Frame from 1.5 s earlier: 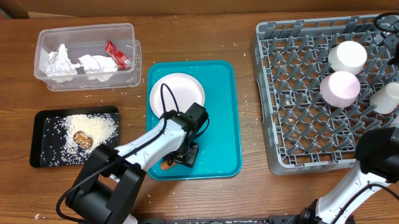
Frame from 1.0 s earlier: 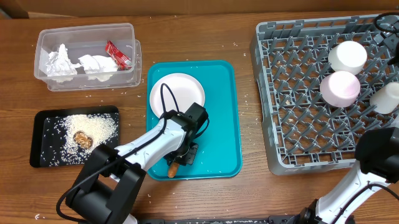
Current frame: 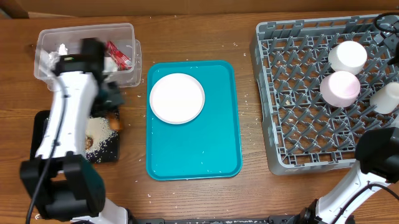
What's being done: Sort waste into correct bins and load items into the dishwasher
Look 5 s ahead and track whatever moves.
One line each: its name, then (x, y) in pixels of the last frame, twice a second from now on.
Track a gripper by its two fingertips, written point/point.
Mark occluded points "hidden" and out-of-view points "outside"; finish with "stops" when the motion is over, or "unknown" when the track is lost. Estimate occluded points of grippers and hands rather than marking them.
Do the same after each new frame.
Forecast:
orange carrot: (111, 116) (105, 119) (99, 122) (93, 124) (95, 127) stops
robot's left gripper: (106, 113)/(110, 111) (88, 126)/(91, 123) (85, 118)/(87, 115) (88, 126)/(91, 121) (87, 130)/(93, 121) (97, 120)/(104, 111) (71, 94)/(81, 85) (50, 104)/(80, 81) (60, 107)/(87, 85) (49, 125)/(81, 108) (27, 129)/(63, 117)
robot's right gripper: (383, 47)/outside (383, 47)/outside (383, 47)/outside (383, 47)/outside (383, 47)/outside (383, 47)/outside (383, 47)/outside (383, 47)/outside (379, 40)/outside (334, 29)/(353, 56) (242, 45)/(272, 55)

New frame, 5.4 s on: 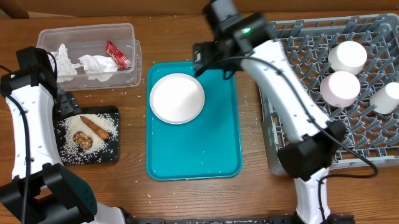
pale pink plate: (177, 98) (177, 98) (177, 98) (178, 104) (235, 55) (290, 35) (296, 36) (296, 42) (295, 46) stops
robot's right gripper: (198, 66)/(230, 64) (193, 81)/(222, 78) (200, 100)/(217, 97) (206, 102)/(206, 102) (265, 58)/(265, 58) (324, 39)/(324, 39) (329, 38)/(329, 38) (311, 45)/(327, 48) (295, 43)/(324, 52) (295, 81)/(334, 91) (283, 111)/(319, 119)

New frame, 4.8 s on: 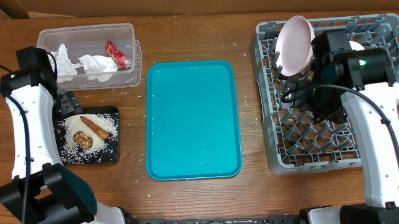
robot's right gripper: (285, 109)/(322, 117) (282, 113)/(319, 121) (281, 109)/(317, 117) (283, 96)/(317, 103) (288, 115)/(320, 117) (289, 121)/(322, 118) (290, 124)/(325, 121) (286, 127)/(320, 123) (290, 126)/(324, 124) stops

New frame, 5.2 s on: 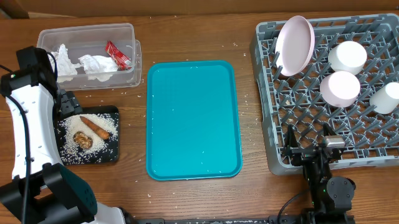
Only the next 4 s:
robot's left gripper: (34, 127)/(69, 114) (70, 97)/(104, 88) (104, 124)/(137, 123) (103, 136)/(135, 132) (97, 134)/(131, 131) stops

